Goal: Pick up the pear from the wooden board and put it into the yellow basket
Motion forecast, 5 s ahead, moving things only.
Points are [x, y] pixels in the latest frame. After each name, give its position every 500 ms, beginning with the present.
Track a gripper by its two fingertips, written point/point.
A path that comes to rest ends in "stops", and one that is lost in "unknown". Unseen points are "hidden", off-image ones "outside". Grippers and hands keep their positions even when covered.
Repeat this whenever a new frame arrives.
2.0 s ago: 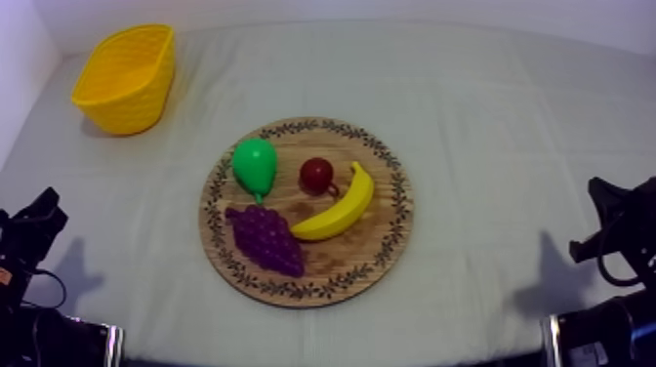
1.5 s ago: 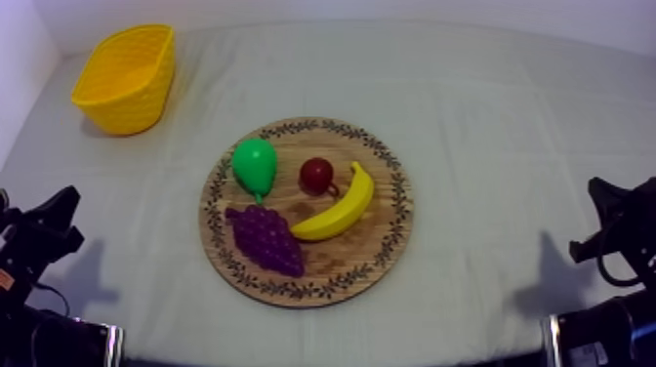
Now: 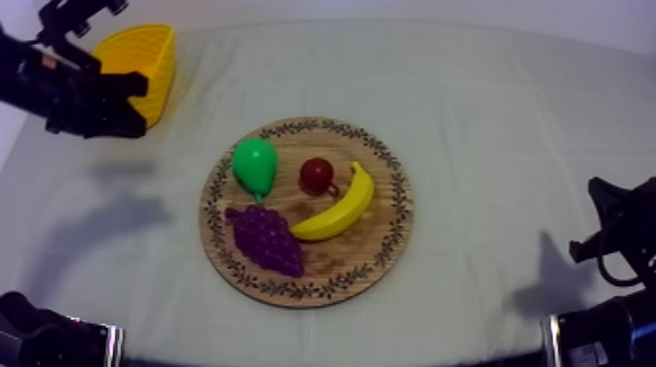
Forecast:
green toy pear: [255, 167] [255, 167] [255, 167] [255, 167] [255, 167] [255, 167] [255, 168] [254, 168] [252, 147] [242, 94] [218, 36]
robot's left gripper: [141, 137]/[141, 137] [206, 107]/[206, 107] [219, 108]/[223, 108] [210, 109]/[243, 111] [201, 119]/[268, 127] [214, 152]/[276, 163] [222, 167]/[281, 179] [232, 170]/[274, 180] [233, 154]/[276, 163] [221, 95]/[268, 103] [198, 40]/[246, 44]

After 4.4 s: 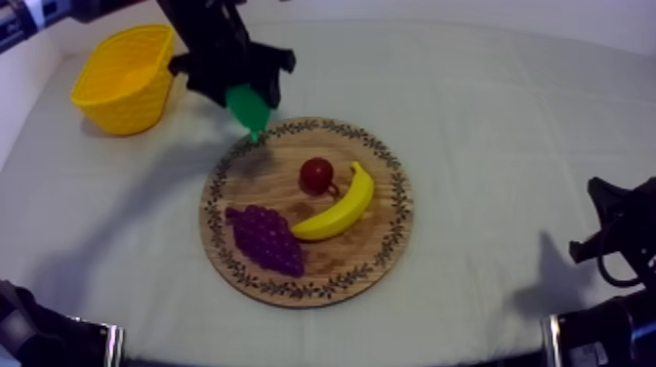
green toy pear: [247, 106] [223, 48] [179, 18] [122, 6] [95, 1] [101, 6] [109, 24] [118, 50] [132, 85] [126, 79] [129, 79]
robot's left gripper: [224, 109]/[270, 117] [205, 45]/[253, 50] [154, 21]/[198, 21] [94, 7]/[133, 1] [76, 8]/outside [83, 10]/[119, 2] [94, 33]/[130, 26] [105, 61]/[138, 55] [106, 81]/[145, 74] [102, 85]/[148, 75] [93, 72]/[141, 62]

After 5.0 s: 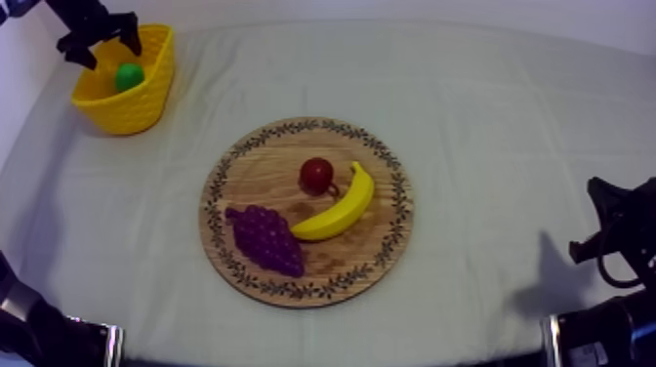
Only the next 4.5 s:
robot's left gripper: [93, 72]/[141, 62] [86, 60]/[124, 53] [74, 57]/[97, 52] [71, 49]/[79, 48] [48, 48]/[50, 47] [17, 76]/[17, 76] [0, 119]/[1, 119] [35, 169]/[35, 169] [65, 194]/[65, 194] [56, 199]/[56, 199]

